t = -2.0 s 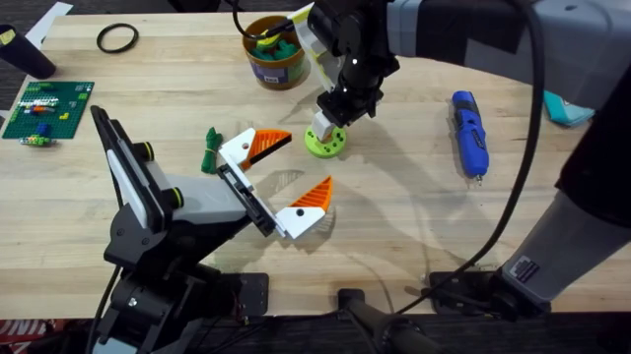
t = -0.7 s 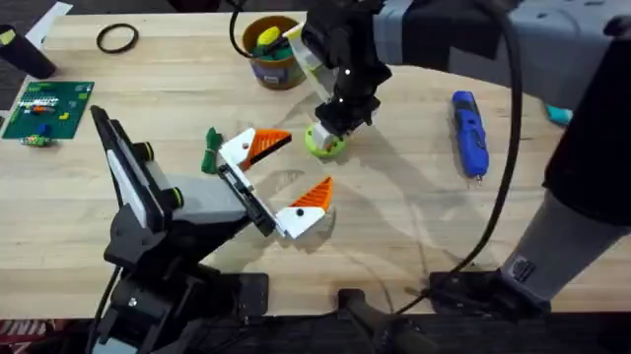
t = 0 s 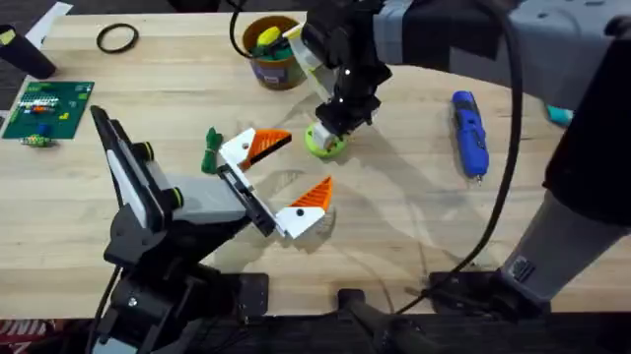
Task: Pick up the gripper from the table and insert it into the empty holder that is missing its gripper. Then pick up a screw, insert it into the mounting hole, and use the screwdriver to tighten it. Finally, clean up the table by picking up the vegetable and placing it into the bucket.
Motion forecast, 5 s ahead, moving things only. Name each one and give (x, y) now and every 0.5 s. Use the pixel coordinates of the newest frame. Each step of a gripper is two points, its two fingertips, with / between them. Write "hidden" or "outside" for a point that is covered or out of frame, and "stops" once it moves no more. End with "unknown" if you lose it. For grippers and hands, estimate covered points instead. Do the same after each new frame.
robot's right gripper: (331, 144)/(347, 132) (332, 143)/(348, 131) (332, 143)/(345, 133) (334, 141)/(343, 133) (335, 141)/(343, 134) (336, 139)/(340, 135) (336, 136)/(336, 136) (334, 117)/(334, 117) (350, 44)/(350, 44) (290, 58)/(290, 58) (243, 125)/(243, 125)

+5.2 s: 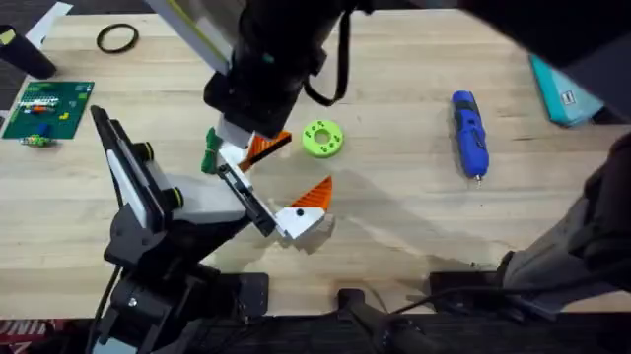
robot's right gripper: (240, 131)/(240, 131) (247, 135)/(247, 135) (243, 131)/(243, 131) (244, 132)/(244, 132) (245, 135)/(245, 135) (248, 137)/(248, 137) (246, 136)/(246, 136) (247, 137)/(247, 137) (248, 141)/(248, 141) stops

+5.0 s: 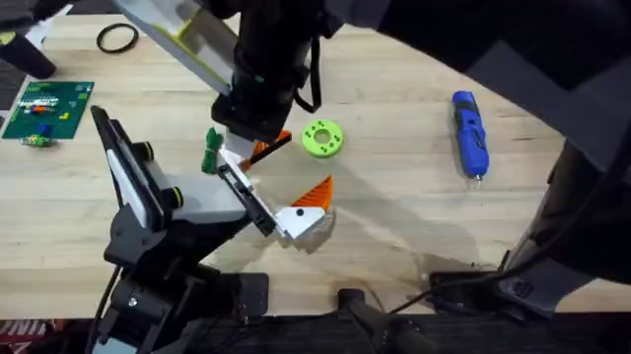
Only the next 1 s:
robot's right gripper: (247, 143)/(249, 139) (237, 162)/(263, 112) (234, 135)/(265, 86)

